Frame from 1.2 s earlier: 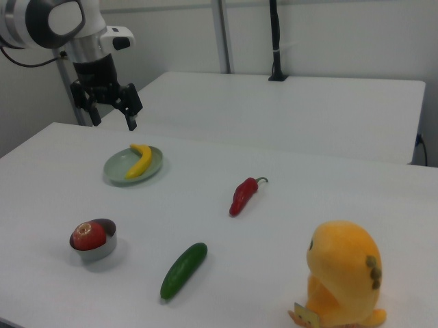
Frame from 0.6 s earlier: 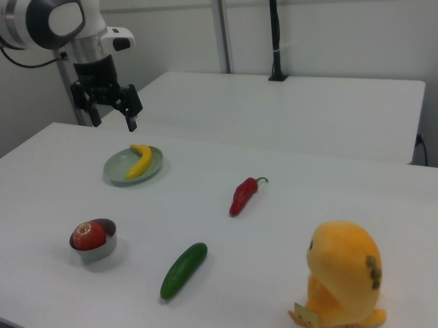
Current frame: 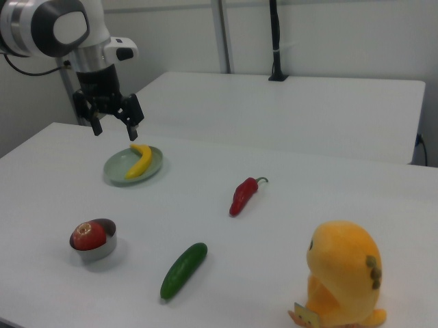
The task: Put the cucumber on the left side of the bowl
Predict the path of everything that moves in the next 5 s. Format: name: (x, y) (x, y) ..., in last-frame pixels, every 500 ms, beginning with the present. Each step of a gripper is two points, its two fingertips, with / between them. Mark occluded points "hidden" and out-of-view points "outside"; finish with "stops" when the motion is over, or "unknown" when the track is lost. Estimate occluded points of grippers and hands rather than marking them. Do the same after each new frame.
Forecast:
green cucumber: (183, 271) (183, 271) (183, 271) (183, 271) (183, 271) (183, 271) (177, 253) (171, 233) (111, 188) (69, 189) (64, 202)
gripper: (134, 139)/(102, 135) (152, 162)/(120, 156) (166, 207)/(135, 200) (194, 241)/(164, 233) (206, 260)/(177, 251) (205, 267)/(177, 258) (199, 273)/(183, 268) (186, 240)/(170, 236) (124, 185)/(109, 182) (75, 188)/(61, 185) (76, 212)/(63, 208)

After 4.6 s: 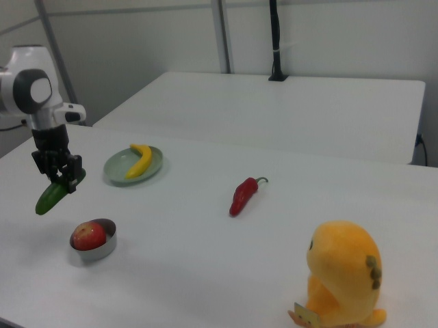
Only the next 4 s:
green cucumber: (60, 191) (65, 206) (70, 221) (72, 224) stops
gripper: (73, 193)/(60, 190) (78, 214)/(65, 211) (81, 220)/(68, 217) (86, 214)/(63, 207) (85, 164)/(61, 156) (90, 133)/(68, 125) (122, 132)/(98, 123) (131, 133)/(99, 126) unknown

